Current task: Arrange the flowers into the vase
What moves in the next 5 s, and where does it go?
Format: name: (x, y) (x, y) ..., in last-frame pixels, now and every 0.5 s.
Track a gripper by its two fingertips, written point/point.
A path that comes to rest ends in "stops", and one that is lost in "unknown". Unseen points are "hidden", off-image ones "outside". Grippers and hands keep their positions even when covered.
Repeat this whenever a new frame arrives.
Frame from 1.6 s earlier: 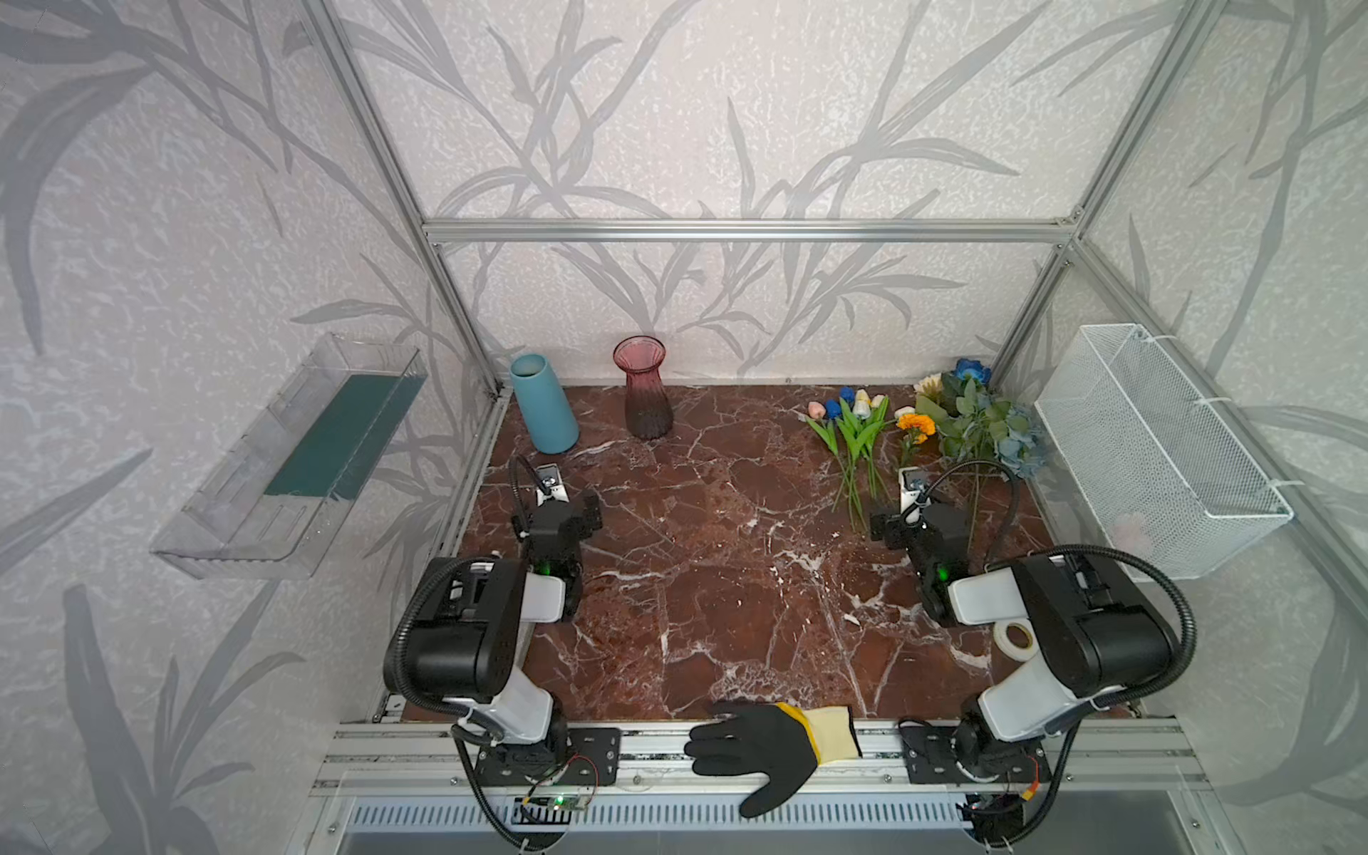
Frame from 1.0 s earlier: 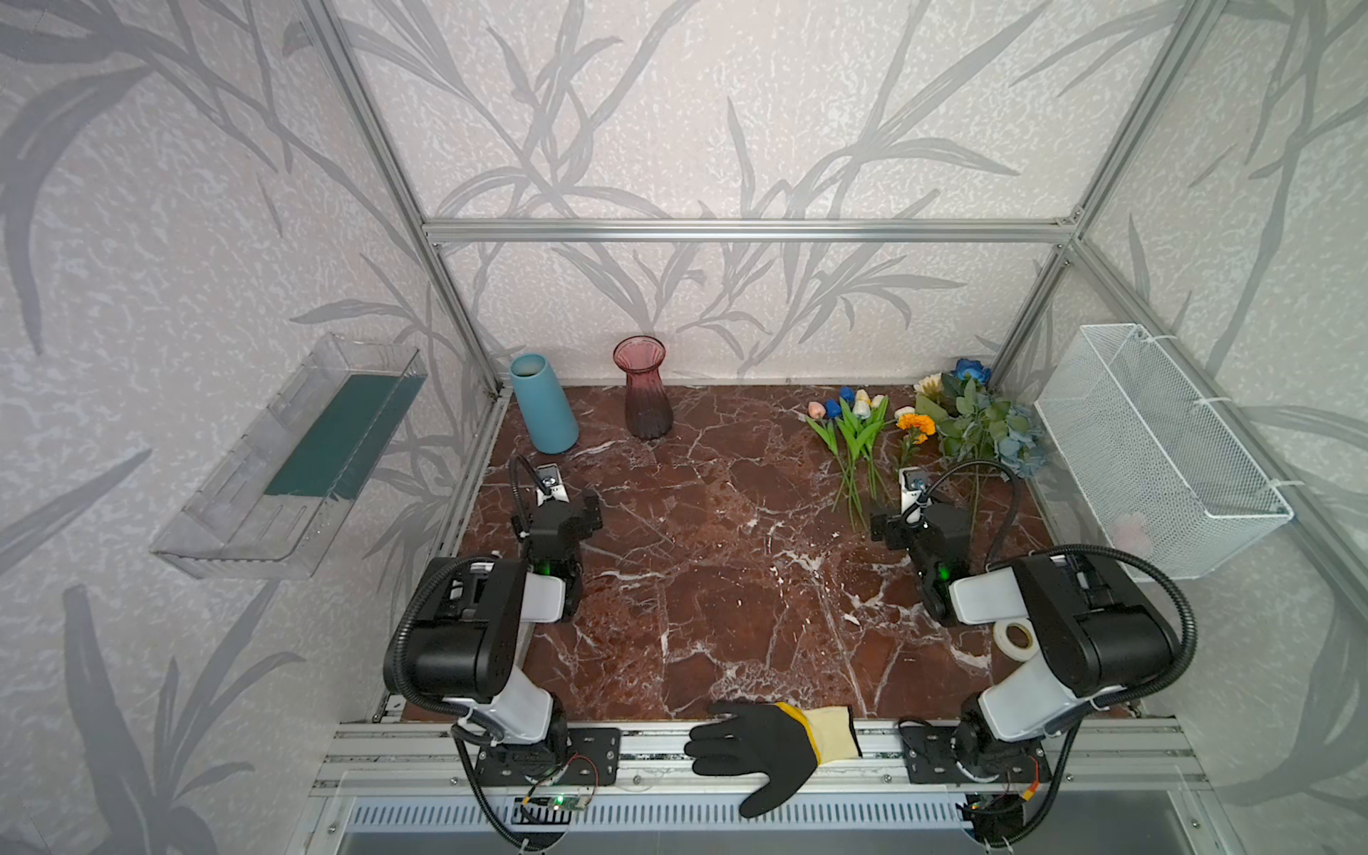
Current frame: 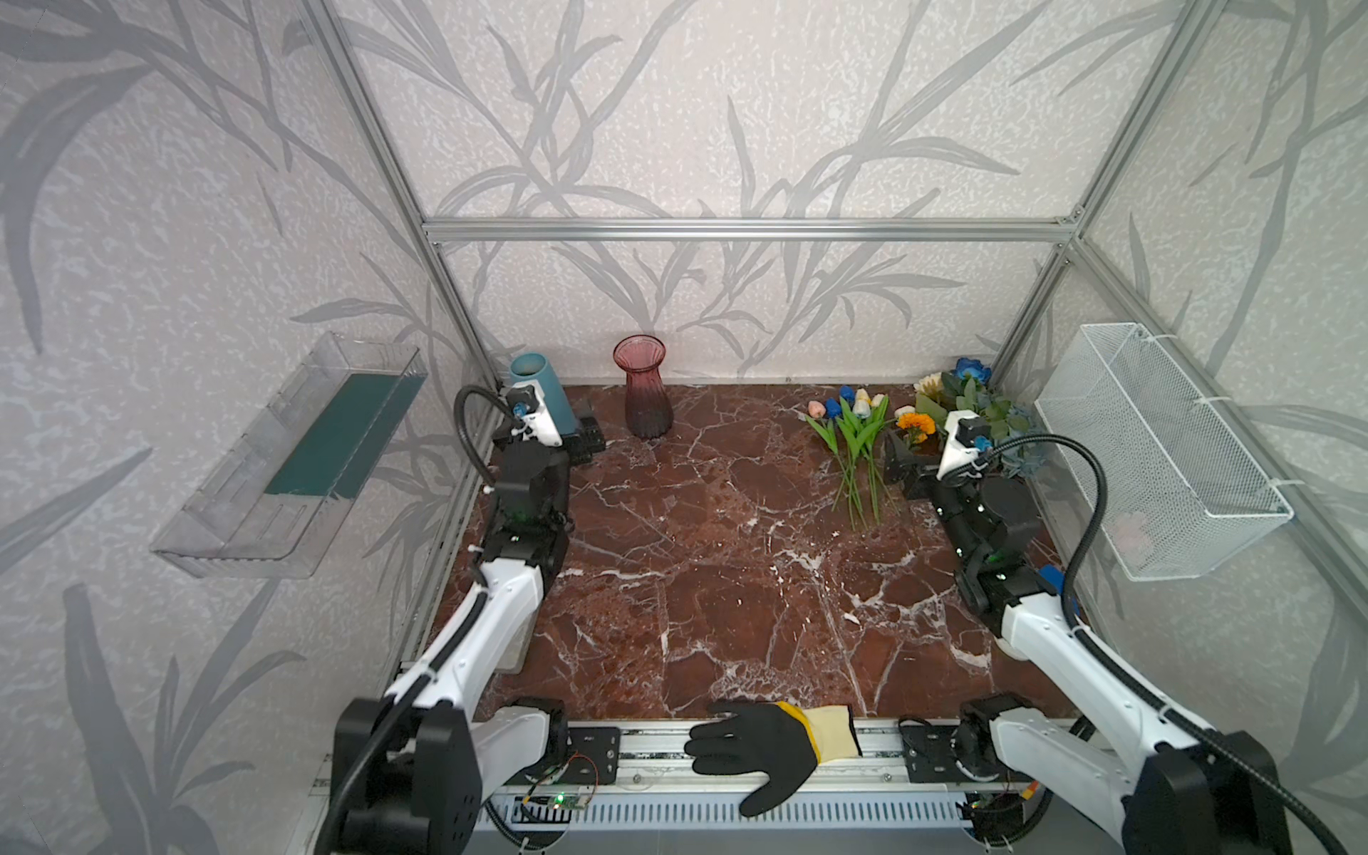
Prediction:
dark red glass vase: (643, 389) (643, 389) (643, 389) (643, 389) (643, 389) (646, 392) (665, 402) (721, 429) (742, 442) stops
left gripper: (519, 425)/(592, 419) (556, 416)/(620, 411) (593, 407)/(647, 404) (623, 400)/(669, 398) (625, 400)/(666, 399) (629, 403)/(667, 404) (647, 414)/(685, 418) (701, 437)/(740, 449) (721, 445)/(759, 461) (725, 443)/(772, 461) (709, 458)/(762, 480)
right gripper: (898, 460)/(953, 455) (874, 463)/(927, 455) (850, 467)/(900, 455) (832, 471)/(879, 455) (833, 473)/(880, 455) (835, 475)/(882, 456) (835, 476)/(882, 456) (832, 475)/(879, 453) (829, 475)/(874, 452) (830, 473)/(876, 450) (837, 460)/(883, 440)

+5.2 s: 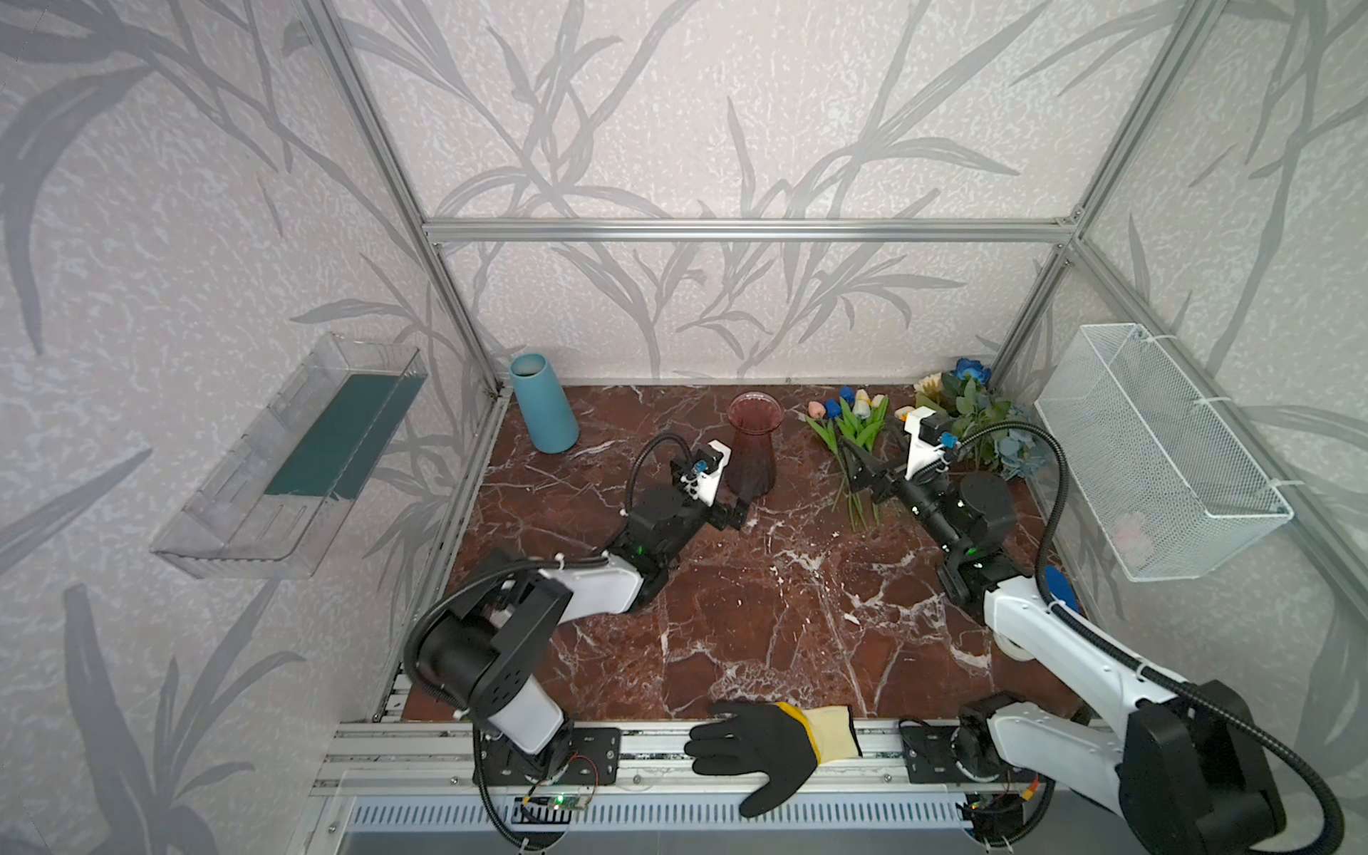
left gripper: (697, 475)/(750, 500) (692, 530)/(742, 551) (717, 551)/(762, 577) (727, 558)/(769, 586) (727, 556)/(769, 584) stops
right gripper: (842, 449)/(887, 432) (872, 425)/(902, 419) (863, 447)/(887, 439) (857, 460)/(878, 452) (855, 463)/(877, 456) (858, 457)/(878, 451) (856, 457)/(877, 451) (848, 463)/(871, 459) (845, 466)/(864, 461) (848, 466)/(858, 464) (852, 457)/(861, 455)

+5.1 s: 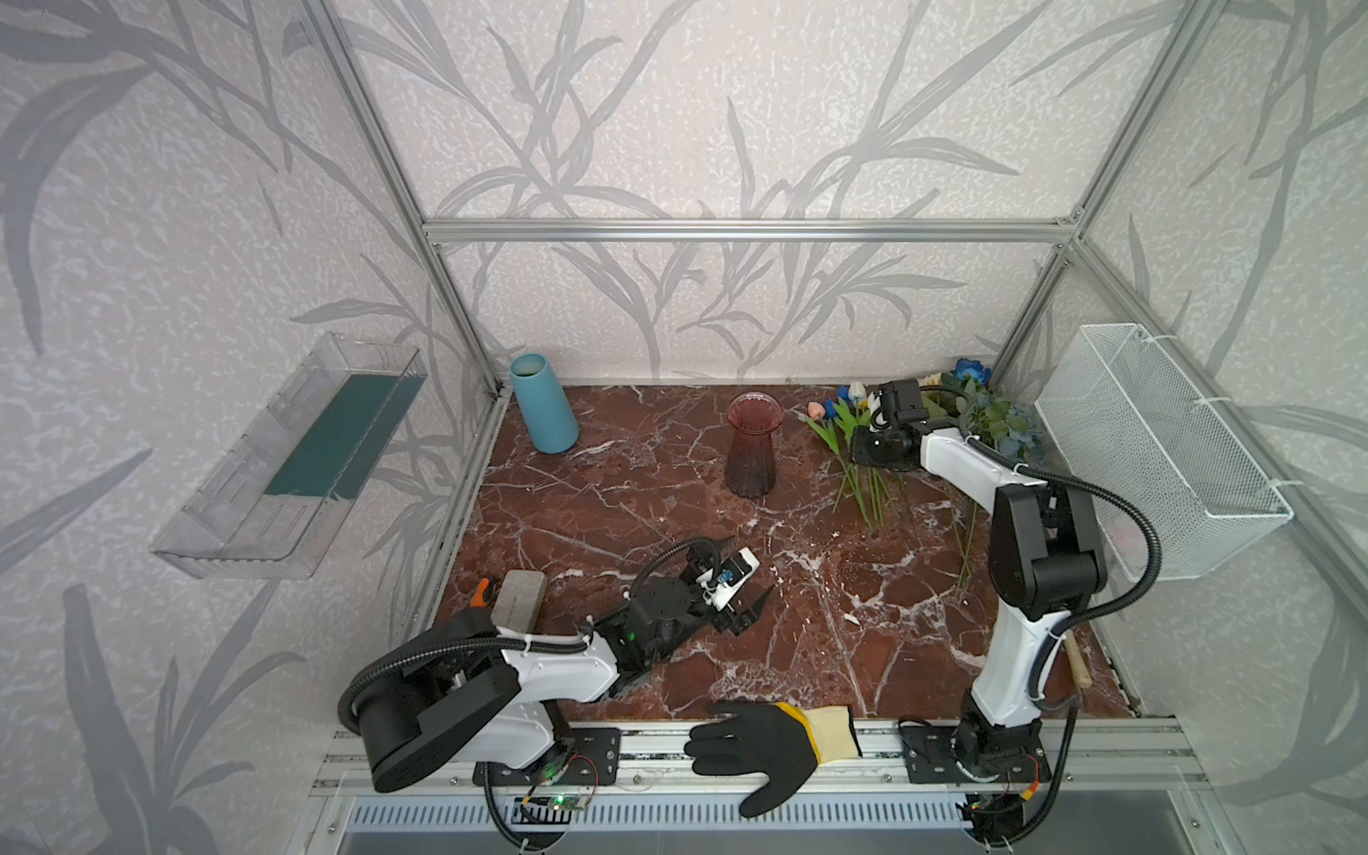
white tulip: (855, 442) (840, 451) (812, 481) (813, 479) (815, 479) (818, 479) (829, 434) (831, 370) (809, 316) (777, 326) (761, 374)
left gripper: (729, 545)/(774, 586) (727, 537)/(767, 584) (727, 537)/(767, 584) (727, 537)/(768, 584) (728, 537)/(769, 586) (729, 538)/(771, 587) (729, 539)/(772, 588) (727, 539)/(767, 588) (701, 533)/(752, 577) (685, 528)/(740, 567) (688, 530)/(742, 569)
right gripper: (853, 455)/(861, 453) (870, 438)/(889, 434) (841, 437)/(869, 432) (810, 479)/(835, 473) (812, 483)/(830, 478) (814, 486)/(825, 483) (824, 460)/(832, 457) (823, 410)/(829, 406) (793, 343)/(801, 339) (763, 348)/(772, 344) (755, 400)/(763, 395)

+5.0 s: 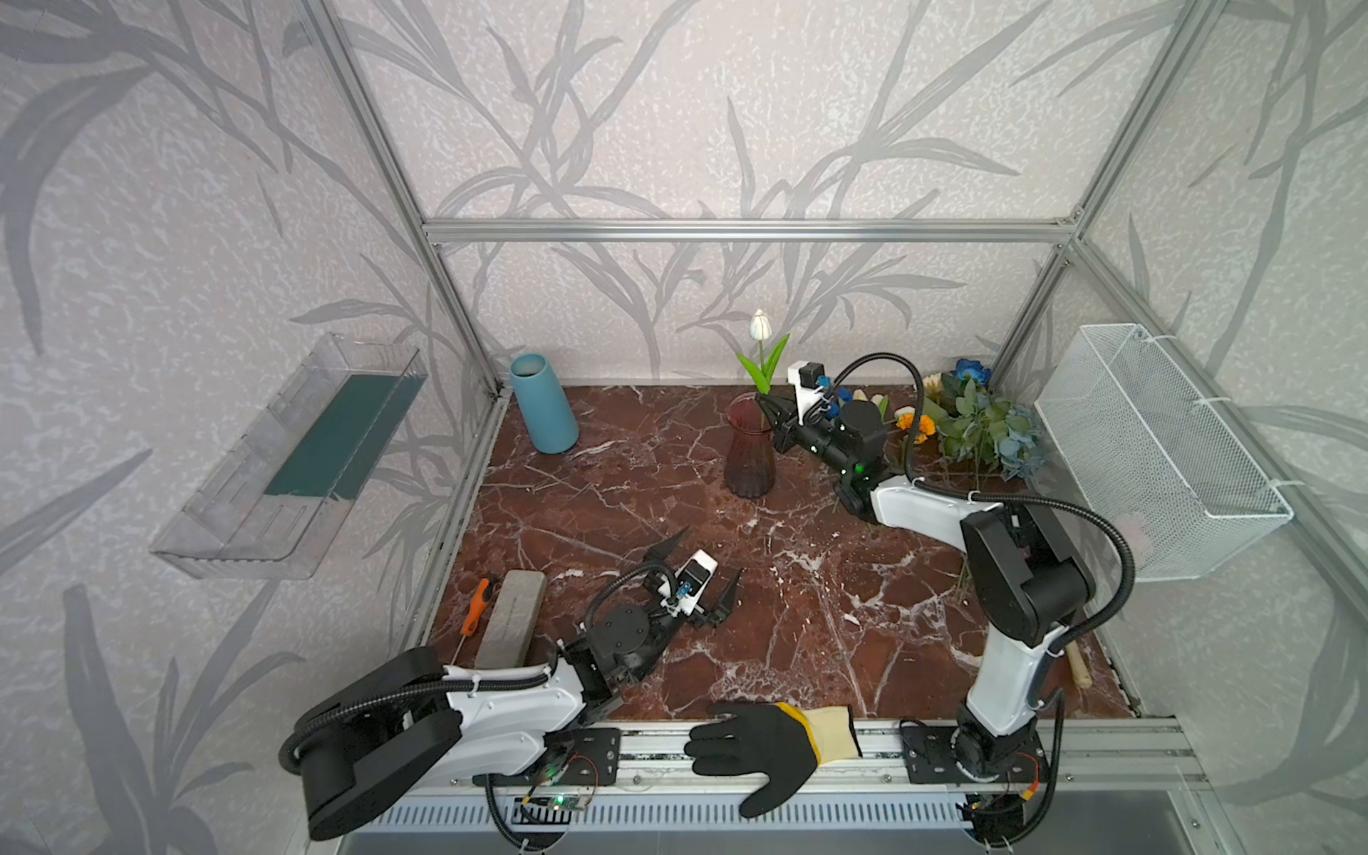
white tulip: (761, 374) (752, 415) stops
pink tulip: (836, 453) (836, 453) (836, 453) (836, 453) (836, 453) (836, 453) (836, 453) (834, 454) (831, 442) (843, 379) (814, 316)
left gripper: (688, 530)/(742, 569) (690, 528)/(744, 569) (680, 504)/(735, 543) (656, 485)/(716, 513) (646, 520)/(708, 545) (649, 522)/(710, 546) (654, 522)/(714, 548) (656, 522)/(716, 549) (658, 523)/(717, 551) stops
right gripper: (755, 400)/(763, 395) (755, 410)/(780, 395) (765, 415)/(795, 398) (790, 419)/(821, 405) (843, 436)/(868, 430) (827, 448)/(852, 444) (824, 457)/(845, 453) (825, 463)/(838, 459) (828, 453)/(836, 450) (839, 414)/(845, 410) (799, 358)/(805, 353)

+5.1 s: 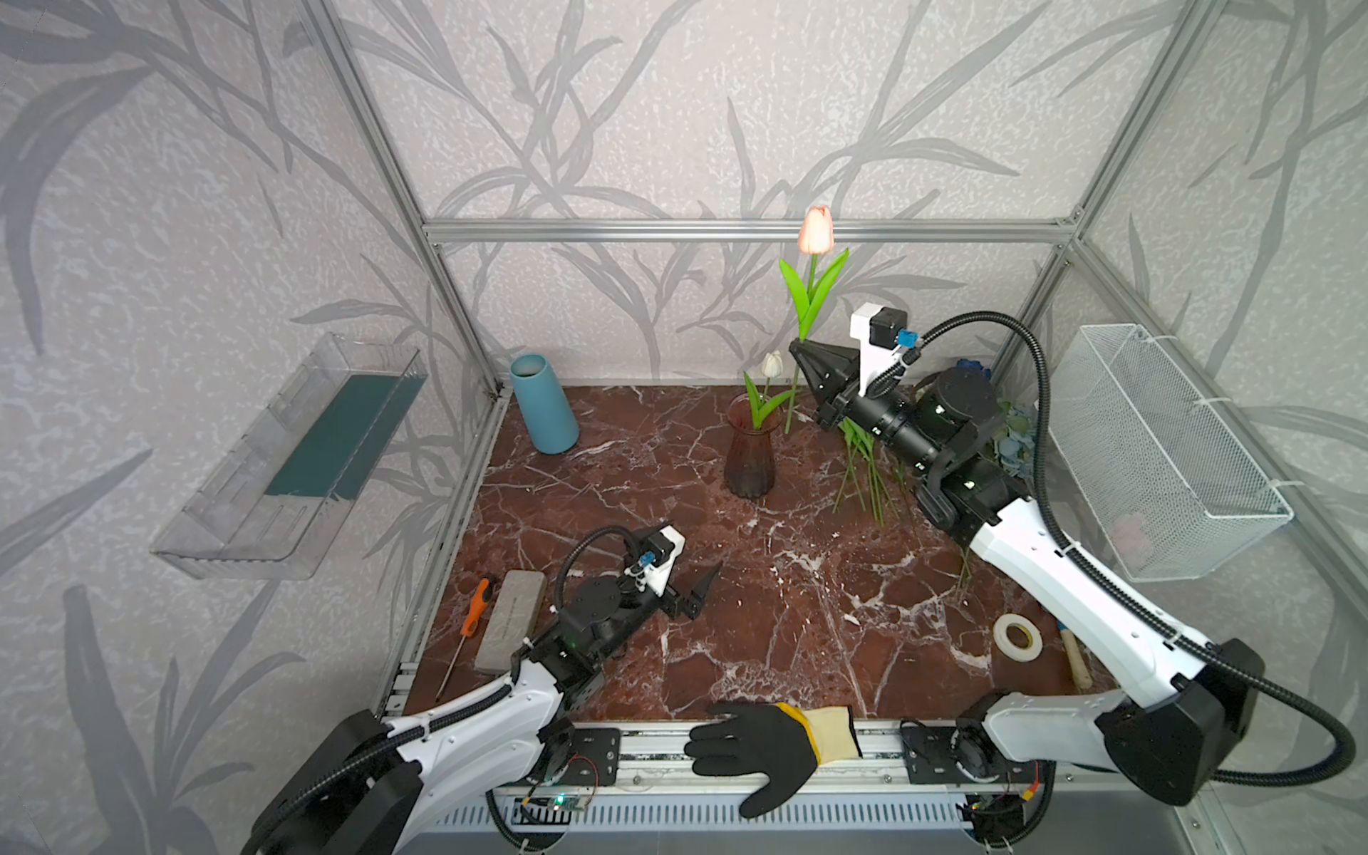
pink tulip: (808, 304) (759, 305) (748, 333) (743, 390) stops
right gripper: (791, 346)/(797, 342) (751, 341)/(758, 336) (742, 363)/(750, 359) (740, 395)/(757, 386) (767, 400)/(793, 386) (817, 424)/(843, 414) (844, 443)/(870, 438) (836, 444)/(861, 440) stops

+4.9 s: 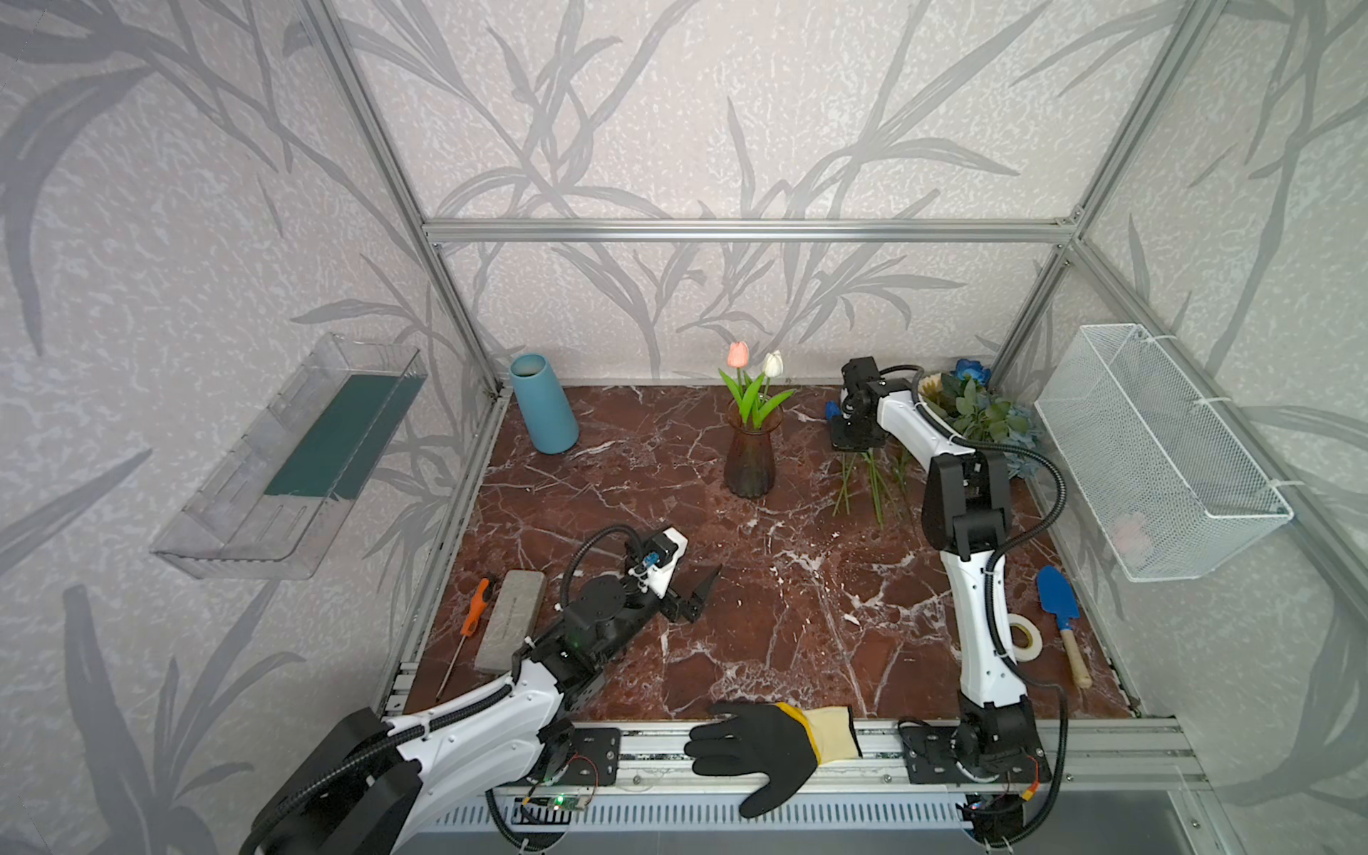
blue tulip: (847, 445) (847, 445) (847, 445) (844, 445) (844, 444) (845, 435) (846, 426) (822, 373) (786, 331) (769, 343) (763, 366)
right gripper: (834, 445)/(855, 442) (838, 445)/(861, 443) (832, 446)/(856, 444) (834, 451)/(852, 449) (838, 451)/(847, 449) (840, 445)/(848, 443) (842, 440)/(850, 438) (812, 403)/(821, 399) (770, 365)/(779, 361) (756, 371)/(764, 367) (755, 389)/(763, 385)

